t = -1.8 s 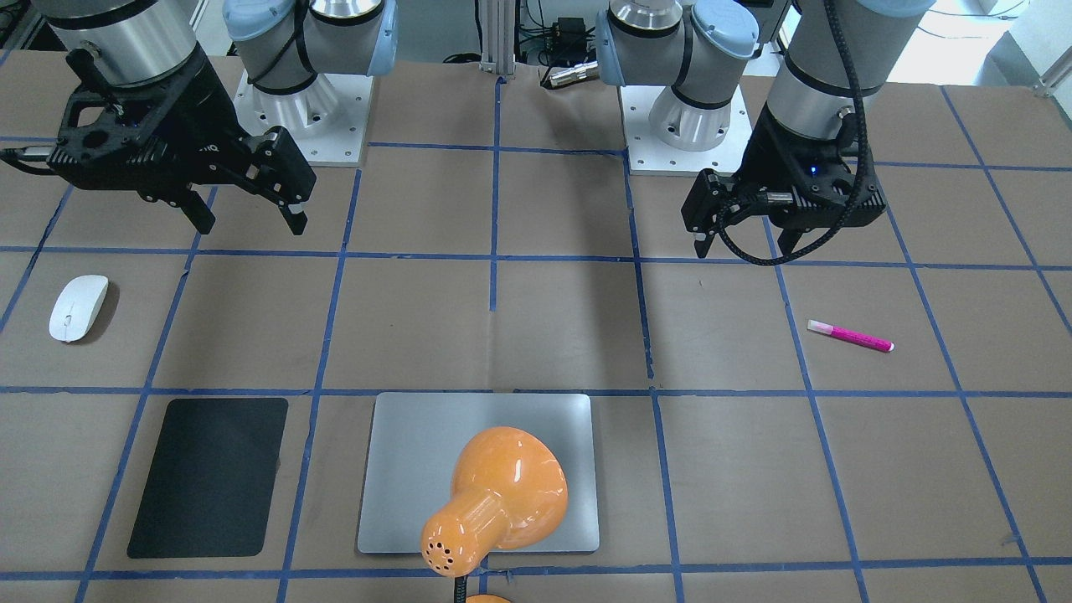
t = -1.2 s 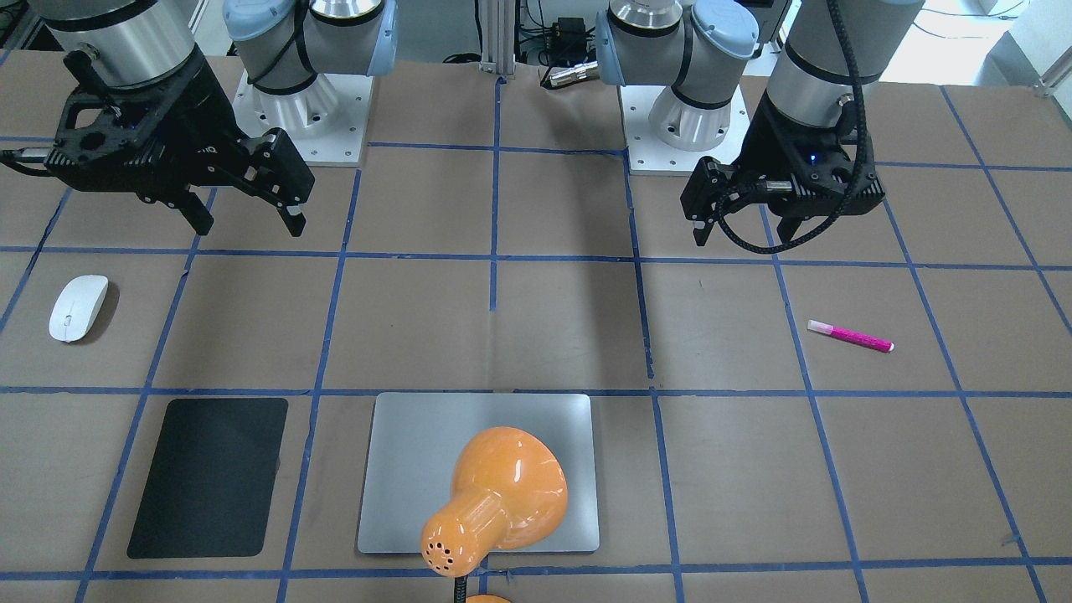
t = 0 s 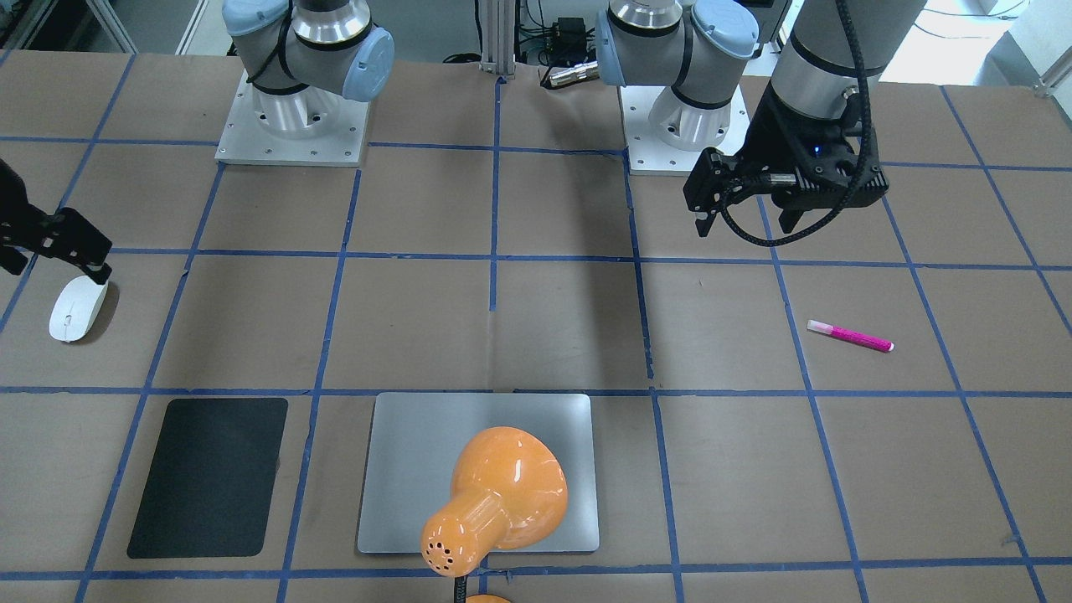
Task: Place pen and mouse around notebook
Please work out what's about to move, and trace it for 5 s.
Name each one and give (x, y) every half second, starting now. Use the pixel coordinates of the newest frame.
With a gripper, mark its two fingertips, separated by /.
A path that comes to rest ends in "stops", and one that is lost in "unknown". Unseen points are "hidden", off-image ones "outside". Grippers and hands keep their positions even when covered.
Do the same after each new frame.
white computer mouse: (79, 308) (79, 308) (79, 308) (76, 309) (70, 309) (64, 313) (46, 366) (119, 434) (177, 481) (191, 476) (205, 472)
robot's left gripper: (779, 229)/(703, 232) (779, 232)/(706, 240) (763, 237)/(693, 242) (821, 247)/(754, 251) (876, 252)/(816, 252) (932, 263)/(879, 271) (937, 277)/(893, 293) (912, 295)/(878, 319) (896, 313)/(873, 345) (890, 331)/(868, 364) (886, 331)/(865, 362)
robot's right gripper: (105, 276)/(26, 267) (67, 283)/outside (89, 290)/(28, 288) (102, 299)/(45, 299) (104, 306)/(63, 305) (89, 310)/(49, 309) (79, 356)/(32, 357) (153, 454)/(103, 456) (215, 470)/(169, 472) (231, 459)/(187, 461) (237, 457)/(170, 459)

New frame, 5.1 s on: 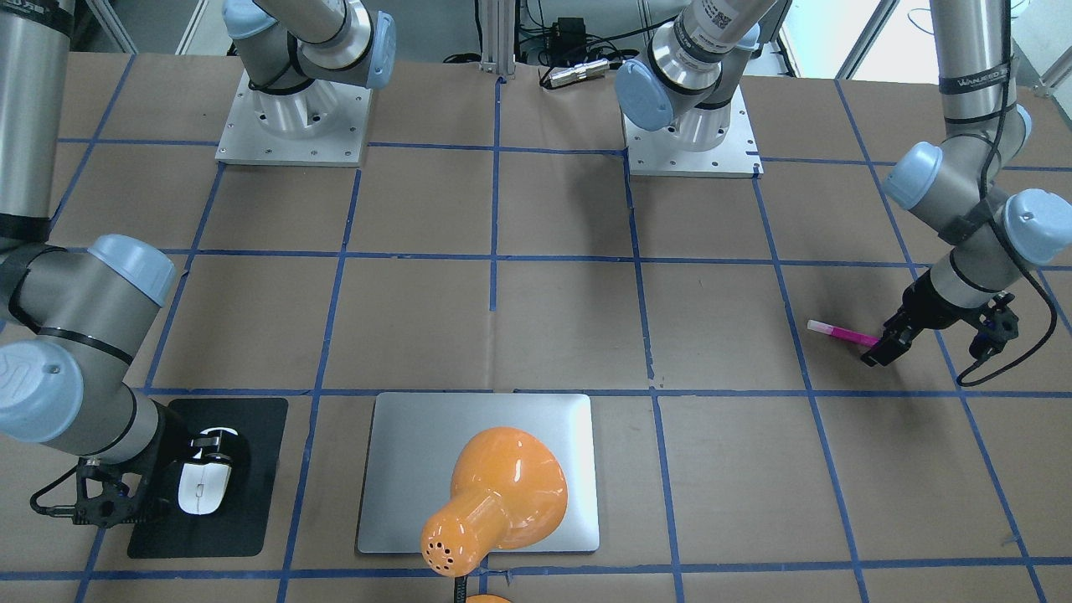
pink pen: (851, 337) (851, 337) (851, 337) (851, 337) (852, 334) (854, 331) (835, 308) (781, 289) (680, 282) (617, 297) (565, 319)
robot's left gripper: (886, 331)/(865, 362) (876, 331)/(854, 363) (874, 331)/(852, 362) (869, 331)/(848, 358) (860, 333)/(849, 348) (861, 333)/(856, 340) (858, 315)/(853, 322) (789, 290)/(781, 296) (689, 283)/(683, 290) (613, 300)/(609, 309) (555, 328)/(551, 337)
robot's right gripper: (235, 454)/(168, 456) (239, 367)/(158, 372) (262, 259)/(175, 265) (243, 201)/(149, 206) (232, 183)/(135, 188) stops

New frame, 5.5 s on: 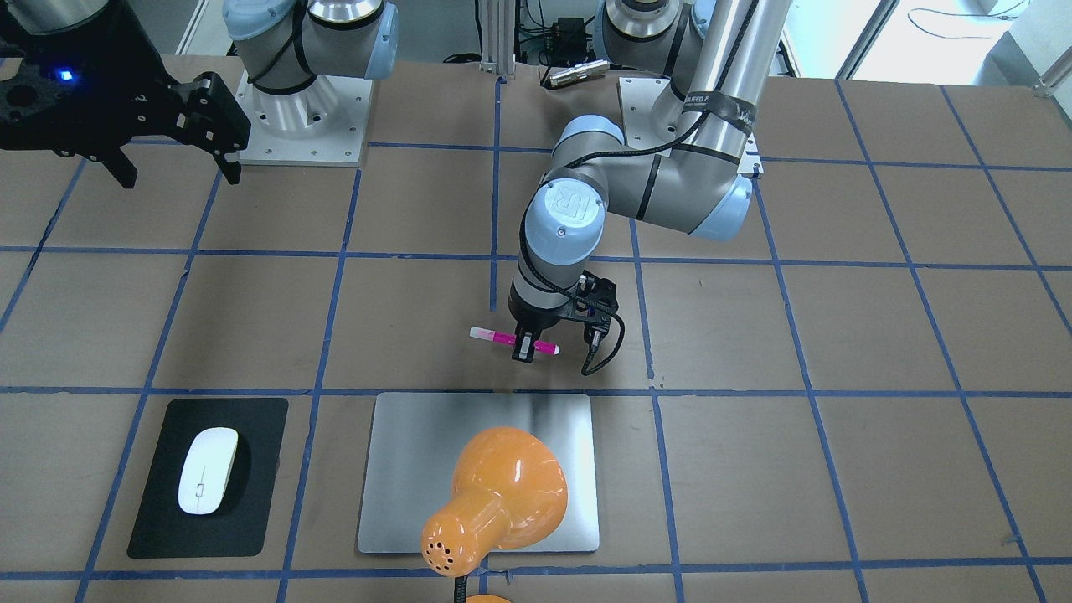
robot's left gripper: (524, 340)/(521, 350) (519, 342)/(517, 352) (516, 339)/(515, 350) (513, 335)/(512, 345) (510, 326)/(508, 343) (507, 311)/(504, 330) (538, 292)/(521, 342) (642, 293)/(605, 334) (754, 270)/(703, 294) (803, 236)/(736, 251) (794, 233)/(715, 242)
robot's right gripper: (233, 176)/(136, 180) (233, 177)/(136, 181) (232, 178)/(136, 181) (233, 178)/(137, 182) (235, 179)/(139, 183) (235, 179)/(139, 183) (235, 178)/(139, 182) (235, 178)/(139, 182) (237, 178)/(141, 182) (238, 192)/(141, 194) (246, 211)/(149, 210)

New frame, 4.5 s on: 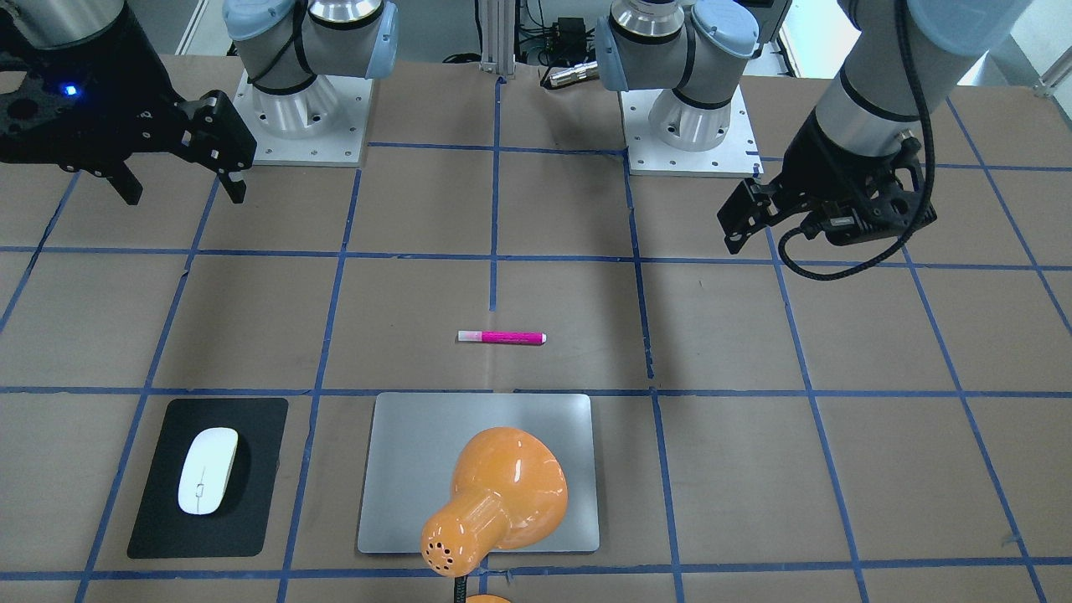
robot's left gripper: (802, 235)/(733, 249) (793, 233)/(714, 242) (799, 232)/(718, 240) (794, 227)/(711, 229) (785, 233)/(705, 235) (783, 233)/(702, 235) (782, 231)/(702, 233) (780, 235)/(701, 236) (781, 235)/(701, 237) (782, 234)/(702, 236) (780, 242)/(701, 245)
robot's right gripper: (237, 196)/(141, 197) (247, 211)/(150, 210) (255, 212)/(158, 212) stops

